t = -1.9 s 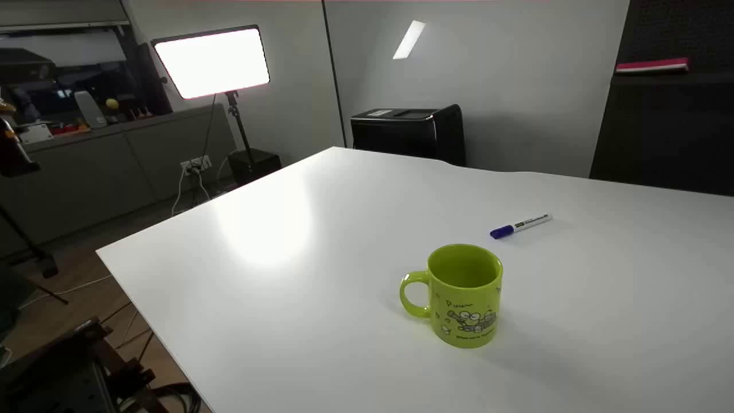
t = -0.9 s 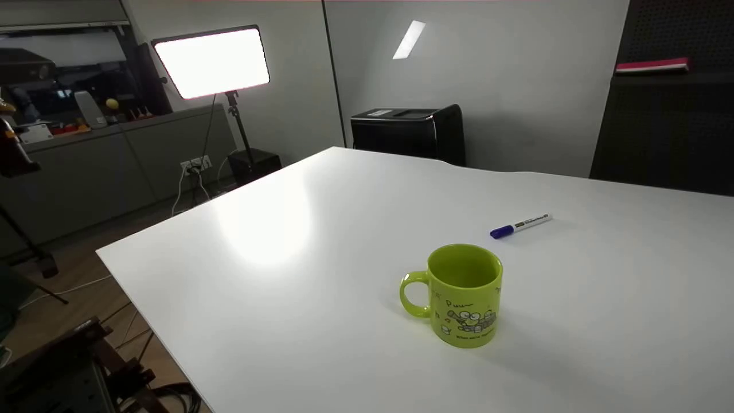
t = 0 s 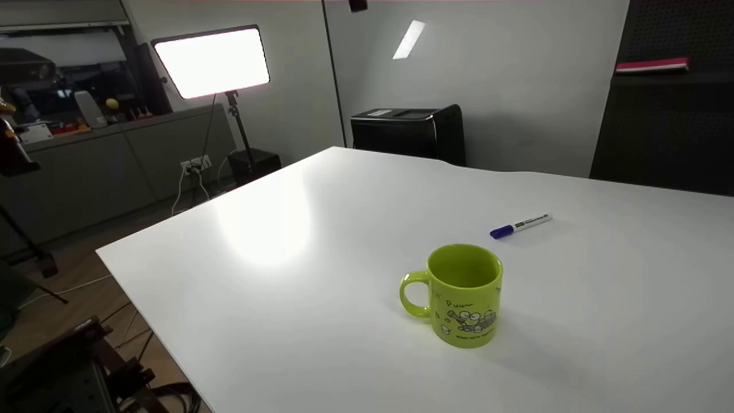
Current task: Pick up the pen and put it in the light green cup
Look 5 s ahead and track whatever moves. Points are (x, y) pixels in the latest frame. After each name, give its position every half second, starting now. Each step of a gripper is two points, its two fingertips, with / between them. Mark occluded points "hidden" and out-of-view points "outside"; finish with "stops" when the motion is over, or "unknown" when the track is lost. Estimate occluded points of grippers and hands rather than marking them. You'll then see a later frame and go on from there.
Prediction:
gripper: outside/(361, 8) (520, 55)/(462, 59) (575, 71)/(522, 71) (560, 137)/(517, 128) (541, 174)/(503, 162) (532, 189)/(496, 175) (536, 201)/(499, 186) (535, 204)/(498, 188) (528, 239)/(492, 221) (534, 239)/(500, 218) (528, 238)/(504, 223)

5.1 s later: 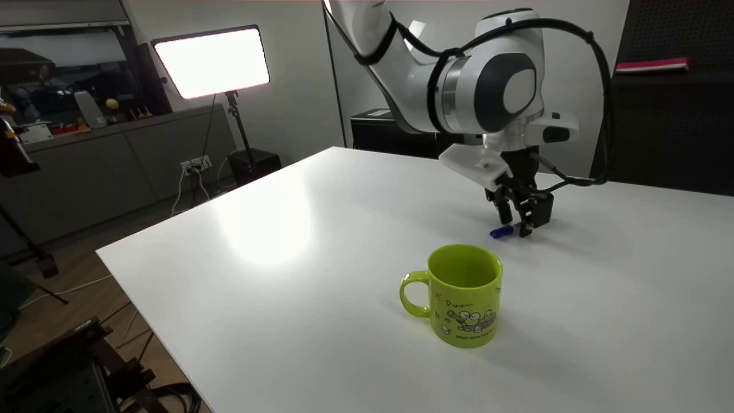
white marker pen with blue cap: (521, 226) (523, 230) (528, 220) (521, 185) (516, 150) (508, 133) (497, 147) (486, 177) (502, 204) (545, 203) (542, 205)
gripper: (526, 236)/(507, 224) (524, 240)/(516, 235) (526, 230)/(518, 226) (517, 194)/(510, 191) (512, 157)/(505, 154) (502, 136)/(495, 134) (493, 145)/(486, 142) (472, 194)/(465, 189) (491, 218)/(483, 211) (538, 220)/(527, 212) (535, 223)/(525, 216)

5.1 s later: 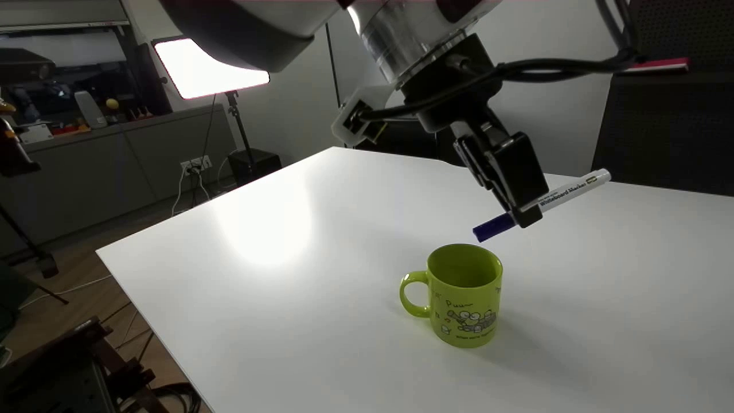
white marker pen with blue cap: (541, 205) (530, 213) (519, 220) (517, 225) (516, 224) (508, 227) (505, 233) (501, 239) (499, 246) (498, 247) (491, 244)
gripper: (532, 222)/(522, 216) (502, 227)/(494, 220) (502, 236)/(495, 229) (507, 241)/(500, 234) (509, 240)/(502, 233) (496, 241)/(490, 235) (484, 245)/(479, 239) (493, 255)/(488, 248) (490, 262)/(486, 256) stops

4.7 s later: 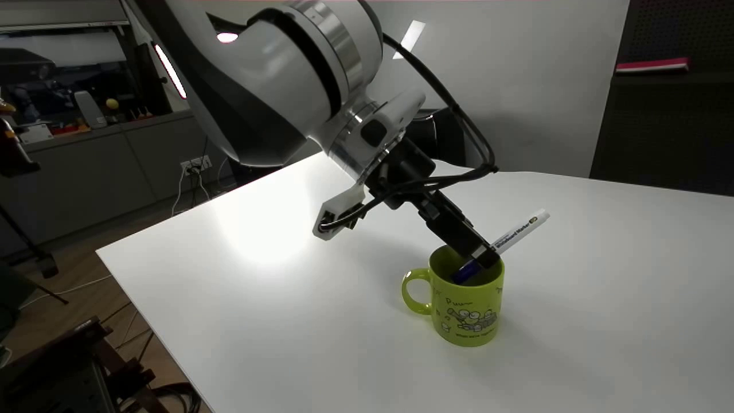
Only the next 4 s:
white marker pen with blue cap: (500, 247) (484, 242) (477, 259) (470, 259) stops
light green mug: (459, 294) (458, 293) (457, 287) (456, 282) (456, 277) stops
gripper: (492, 263)/(488, 257) (477, 259)/(474, 253) (471, 256)/(467, 248) (471, 257)/(462, 242) (468, 253)/(460, 239) (471, 225)/(470, 223) (453, 187)/(452, 185) (402, 191)/(393, 182) (388, 169)/(368, 158)

